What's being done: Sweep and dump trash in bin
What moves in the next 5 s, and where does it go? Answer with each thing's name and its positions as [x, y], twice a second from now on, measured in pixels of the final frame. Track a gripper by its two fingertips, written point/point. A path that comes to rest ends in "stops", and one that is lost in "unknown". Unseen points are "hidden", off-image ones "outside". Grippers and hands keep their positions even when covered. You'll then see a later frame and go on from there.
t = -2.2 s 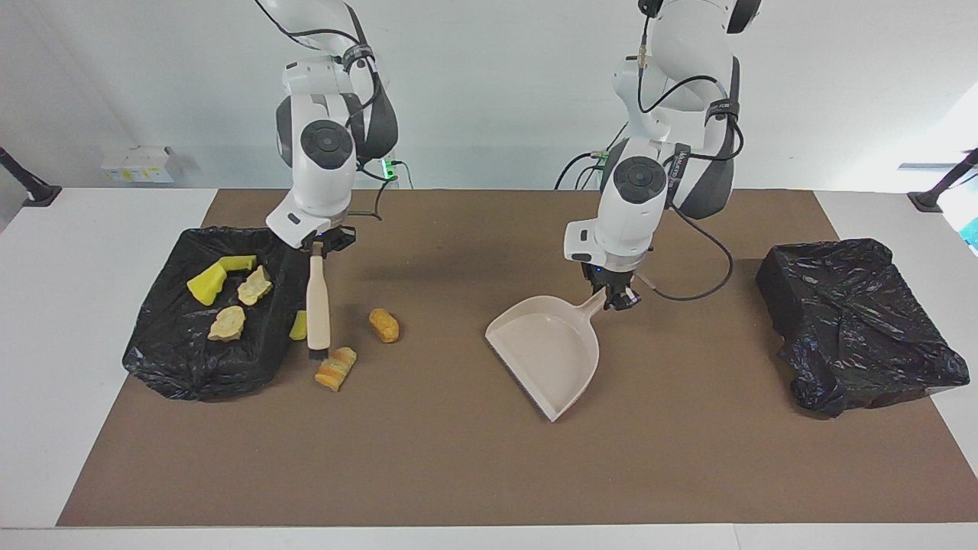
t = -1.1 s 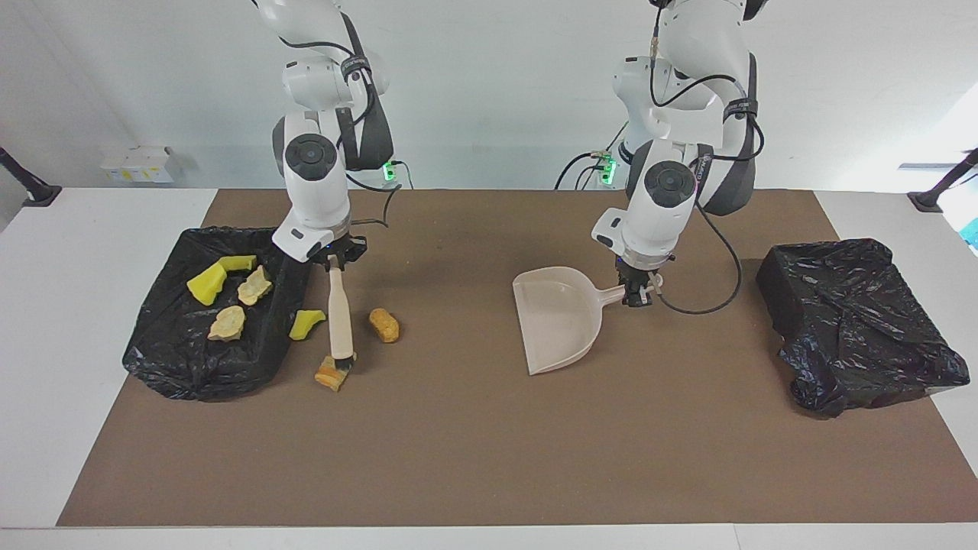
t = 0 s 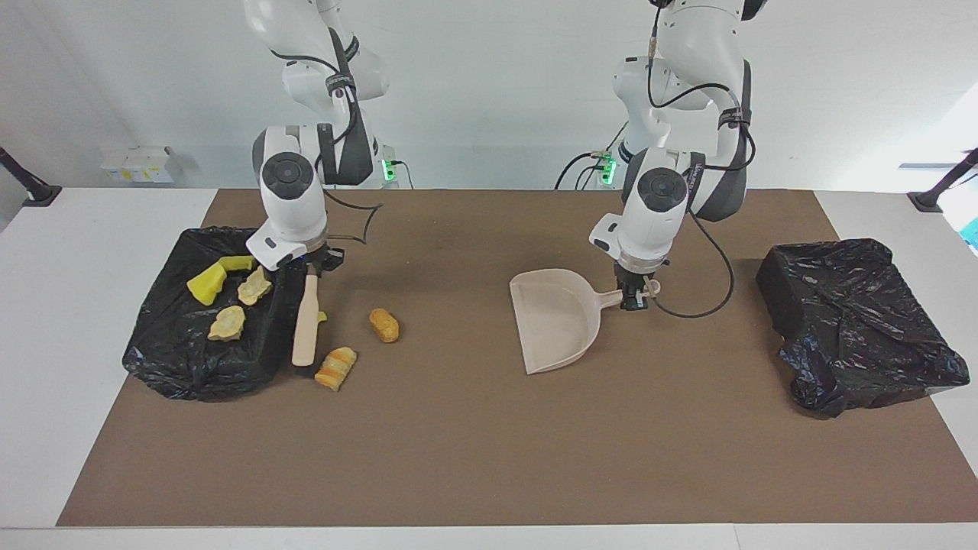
beige hand brush: [306, 321] [372, 314] [395, 305] [368, 315] [393, 313] [424, 305] [476, 299] [520, 290] [505, 300] [463, 328] [469, 335]
yellow sponge piece: [310, 324] [374, 318] [411, 311] [410, 312] [422, 308] [442, 301] [491, 292] [536, 286] [523, 298] [483, 323] [491, 331]
golden brown nugget: [384, 324] [397, 323] [427, 321] [426, 321] [437, 320] [453, 319] [504, 308] [554, 305] [571, 309] stops
striped bread piece: [335, 367] [392, 361] [417, 357] [417, 356] [430, 355] [448, 354] [476, 358] [491, 361] [491, 361] [491, 361] [501, 358]
robot's right gripper: [307, 273]/[319, 274] [370, 268]/[381, 267] [390, 253]/[402, 252] [352, 268]/[364, 266] [370, 269]/[381, 268] [415, 260]/[426, 259] [461, 258]/[471, 257] [515, 243]/[525, 241] [486, 256]/[497, 254] [449, 278]/[460, 277] [449, 294]/[460, 292]

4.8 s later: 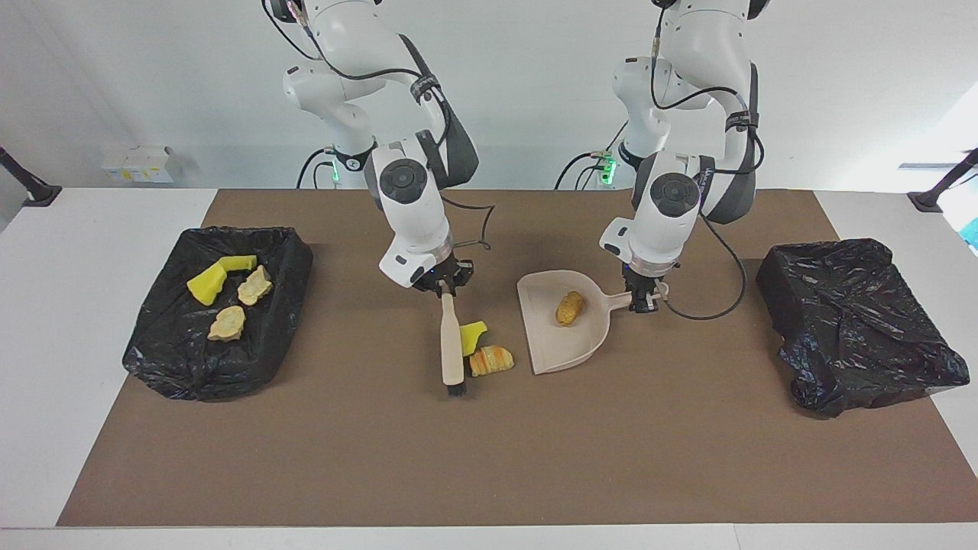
beige hand brush: [451, 344] [492, 324] [523, 304] [541, 278] [555, 253] [540, 232] [523, 229] [524, 231] [525, 233] [531, 237] [553, 244]
pale pink dustpan: [564, 318] [566, 319] [569, 320] [570, 321] [571, 321] [582, 319] [599, 318] [607, 316] [608, 310] stops
yellow sponge piece: [471, 336] [517, 323] [542, 304] [556, 288] [568, 280] [560, 282] [547, 270] [548, 269] [545, 274] [545, 280] [556, 290]
golden brown nugget: [570, 309] [571, 309] [573, 309] [580, 305] [592, 310] [603, 312] [621, 313] [628, 313] [628, 307] stops
striped bread piece: [491, 361] [514, 355] [539, 343] [556, 330] [566, 327] [574, 327] [590, 325] [597, 325] [598, 318] stops
robot's left gripper: [630, 297]/[634, 309] [630, 297]/[634, 309] [634, 298]/[639, 310] [634, 298]/[639, 310] [637, 299]/[641, 311] [648, 303]/[651, 315] [667, 307]/[669, 319] [675, 309]/[678, 321] [678, 308]/[679, 320] [673, 298]/[676, 310] [672, 296]/[674, 308]
robot's right gripper: [441, 295]/[452, 293] [474, 280]/[484, 277] [509, 255]/[519, 252] [521, 235]/[531, 232] [539, 210]/[550, 208] [531, 184]/[541, 183] [519, 185]/[529, 185] [521, 186]/[531, 186] [525, 188]/[535, 188] [532, 195]/[542, 196] [556, 201]/[566, 202]

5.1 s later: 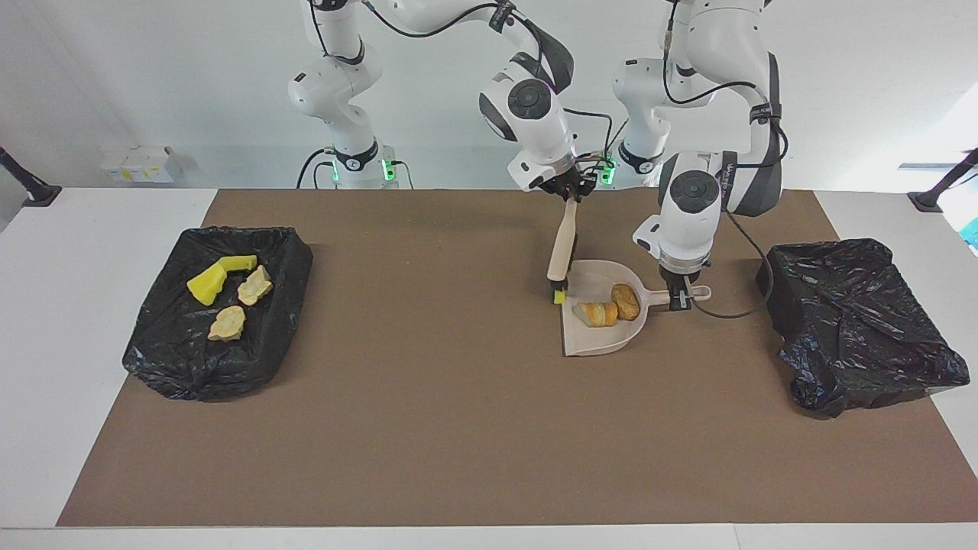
beige hand brush: [562, 246] [591, 249] [593, 242] [553, 240] [523, 242] [510, 242] [501, 244] stops
pale pink dustpan: [607, 306] [608, 307] [617, 312] [619, 312] [624, 314] [655, 312] [727, 293] [821, 270] [885, 269] [929, 275] [938, 274]
yellow sponge piece: [561, 293] [579, 296] [591, 293] [589, 282] [592, 281] [619, 278] [689, 258] [781, 238] [841, 237] [876, 254] [864, 280]
golden brown nugget: [625, 301] [628, 302] [637, 307] [638, 308] [645, 310] [676, 309] [748, 290] [839, 265] [909, 259] [933, 266] [875, 285]
striped bread piece: [597, 313] [599, 315] [608, 319] [609, 321] [615, 322] [644, 321] [716, 304] [808, 278] [874, 275] [906, 295] [877, 334]
robot's left gripper: [673, 296]/[675, 308] [676, 298]/[678, 310] [687, 301]/[689, 313] [688, 305]/[690, 316] [692, 306]/[695, 317] [727, 304]/[731, 317] [809, 283]/[816, 296] [901, 255]/[910, 268] [976, 240]/outside outside outside
robot's right gripper: [570, 199]/[580, 200] [598, 201]/[609, 201] [593, 195]/[603, 194] [546, 195]/[557, 195] [512, 200]/[522, 200] [501, 199]/[511, 199] [492, 207]/[502, 207] [485, 208]/[501, 207] [473, 187]/[512, 186] [444, 178]/[488, 171] [338, 192]/[387, 178]

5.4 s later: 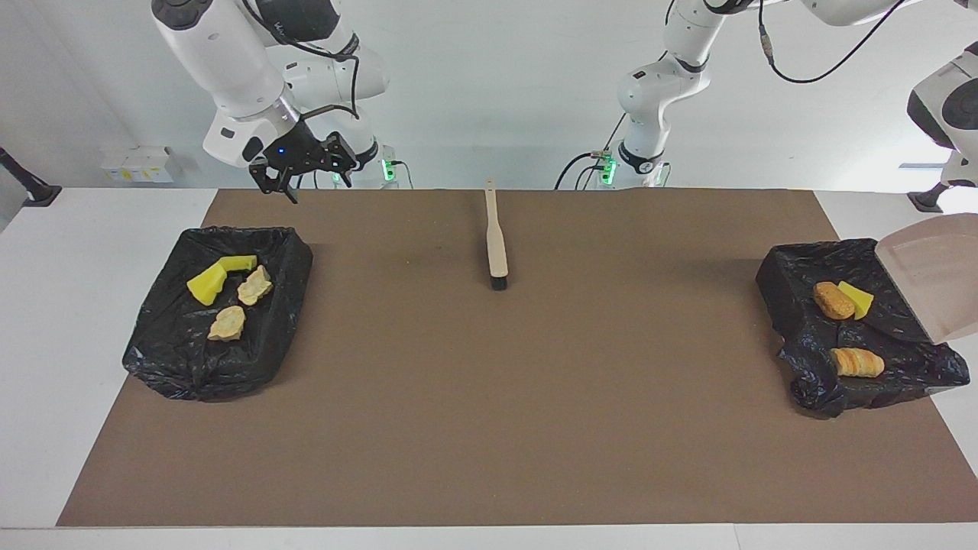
pale pink dustpan: [944, 273] [902, 282] [800, 301] [699, 337] [619, 360] [584, 370] [551, 376] [524, 392] [518, 398] stops
robot's left gripper: outside outside [885, 261]/[897, 274] [754, 290]/[765, 301] [643, 301]/[656, 308] [592, 301]/[606, 305] [549, 305]/[562, 307] [514, 330]/[528, 331] [504, 330]/[518, 330] [509, 333]/[538, 333] [576, 331]/[620, 328]
robot's right gripper: [298, 199]/[347, 184] [272, 200]/[323, 189] [253, 205]/[306, 197] [231, 207]/[286, 201] [228, 196]/[284, 194] [221, 188]/[278, 187] [190, 185]/[246, 186] [194, 177]/[247, 184] [199, 180]/[253, 186] [220, 179]/[272, 184] [221, 178]/[273, 183]

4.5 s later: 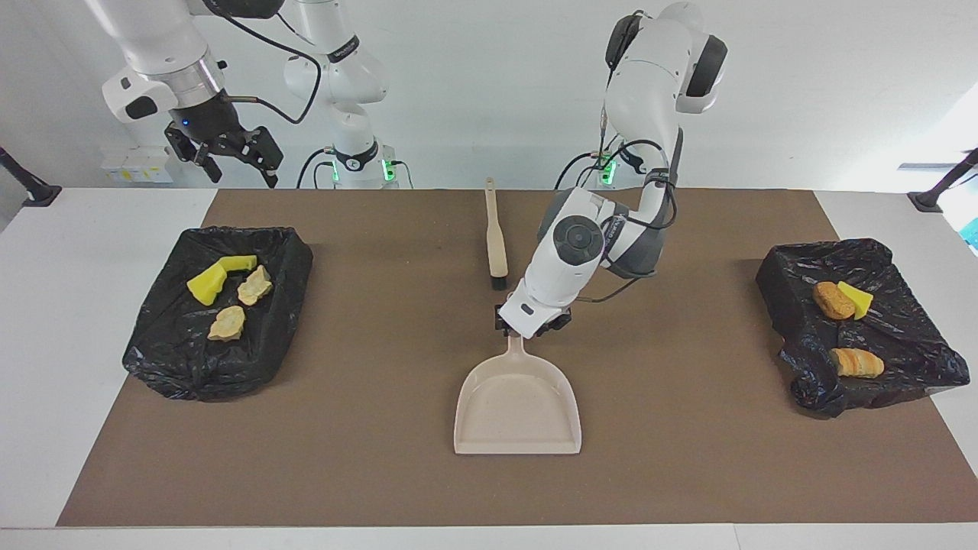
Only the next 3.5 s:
robot's left gripper: [508, 333]/[537, 333] [573, 331]/[617, 328] [678, 292]/[728, 294] [703, 208]/[755, 208] [706, 193]/[756, 192] [721, 203]/[771, 201] stops

